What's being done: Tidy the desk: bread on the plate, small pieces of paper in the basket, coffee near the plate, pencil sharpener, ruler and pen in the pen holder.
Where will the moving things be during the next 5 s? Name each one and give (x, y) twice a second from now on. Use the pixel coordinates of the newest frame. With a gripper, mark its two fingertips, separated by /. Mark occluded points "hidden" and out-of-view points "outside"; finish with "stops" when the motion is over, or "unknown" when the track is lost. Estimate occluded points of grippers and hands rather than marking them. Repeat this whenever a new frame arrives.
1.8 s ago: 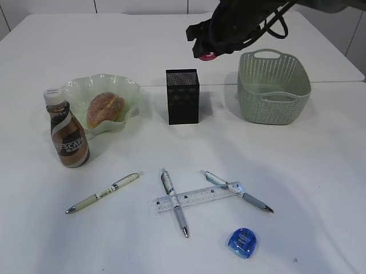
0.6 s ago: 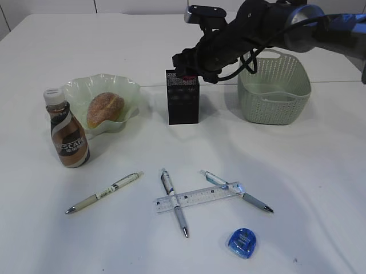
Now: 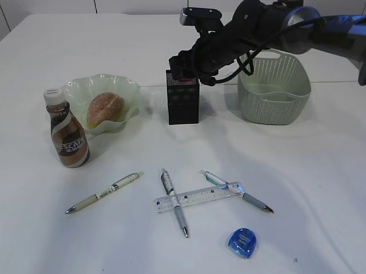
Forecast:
robot's right gripper: (178, 75)/(192, 74) (175, 74)/(192, 73) (171, 64)/(189, 63) (171, 55)/(188, 51) (200, 38)/(219, 32) (226, 45)/(250, 43) (260, 111)/(291, 112) (274, 213)/(309, 219) (271, 201)/(307, 212) (254, 188)/(287, 203) (244, 219)/(272, 233)

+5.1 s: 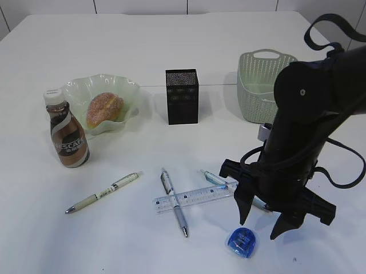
robot's right gripper: (243, 221)/(271, 235) (242, 219)/(269, 233) (239, 219)/(265, 233) (236, 225)/(264, 241) (231, 219)/(258, 236) (224, 229)/(252, 246) (226, 234)/(254, 250) (225, 243)/(253, 259) (224, 241)/(251, 257) (227, 240)/(252, 255) (233, 242)/(255, 251)

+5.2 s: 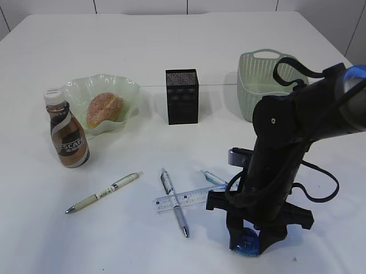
blue pencil sharpener: (246, 242) (243, 212) (236, 169) hidden hidden hidden (174, 45) (181, 54) (180, 62) (179, 66) hidden
robot's right gripper: (234, 245)/(257, 250) (230, 232)/(253, 233) (225, 181)/(246, 178) (204, 106)/(223, 102) (189, 67)/(206, 62) (172, 56)/(188, 49) (173, 56)/(188, 50) (178, 57)/(192, 51) (176, 66)/(190, 61) (177, 73)/(190, 67) (178, 77)/(192, 71)

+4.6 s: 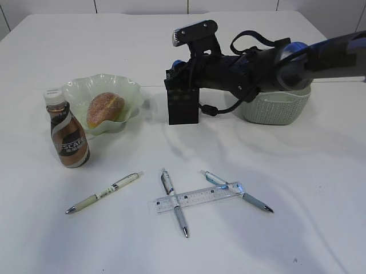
robot's left gripper: outside outside outside outside outside outside outside outside outside/(4, 97) outside/(23, 108) (33, 126)/(56, 139)
robot's right gripper: (176, 73)/(190, 68) (180, 76)/(194, 71) (182, 73)/(198, 68) (188, 59)/(205, 57) (208, 48)/(226, 46) (232, 44)/(254, 43) (260, 74)/(285, 70) (254, 76)/(277, 71) (274, 44)/(302, 41) (318, 87)/(355, 83) (320, 95)/(363, 89)

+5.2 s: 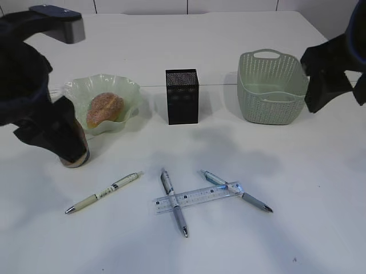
robot's left gripper: (55, 136)/(77, 153) (115, 129)/(134, 151) (146, 151)/(164, 174) (172, 155)/(189, 179) (173, 154)/(190, 178) (173, 154)/(191, 178) (173, 156)/(190, 180) (179, 172)/(196, 197) (188, 169)/(206, 193) (192, 169)/(210, 192) (190, 178)/(208, 202)
robot's right gripper: (312, 104)/(355, 97) (305, 119)/(345, 110) (341, 109)/outside (349, 108)/outside (329, 111)/outside (293, 135)/(328, 134) (326, 127)/(361, 130) (355, 123)/outside (354, 123)/outside (348, 121)/outside (333, 104)/(365, 114)

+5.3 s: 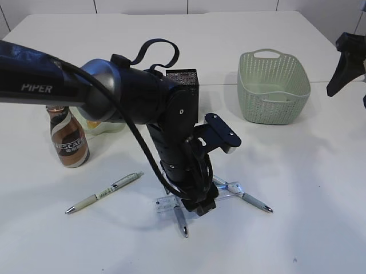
clear plastic ruler: (197, 198) (197, 198) (197, 198) (198, 199) (197, 199) (200, 197) (202, 195) (208, 182) (219, 145) (230, 99) (241, 53)
robot's left gripper: (189, 184)/(206, 207) (185, 188)/(201, 212) (184, 191)/(200, 216) (185, 195)/(196, 213) (186, 197)/(194, 210) (188, 196)/(196, 208) (192, 193)/(199, 204) (191, 193)/(199, 205) (218, 142)/(227, 153) (233, 91)/(243, 99) (226, 61)/(237, 69)

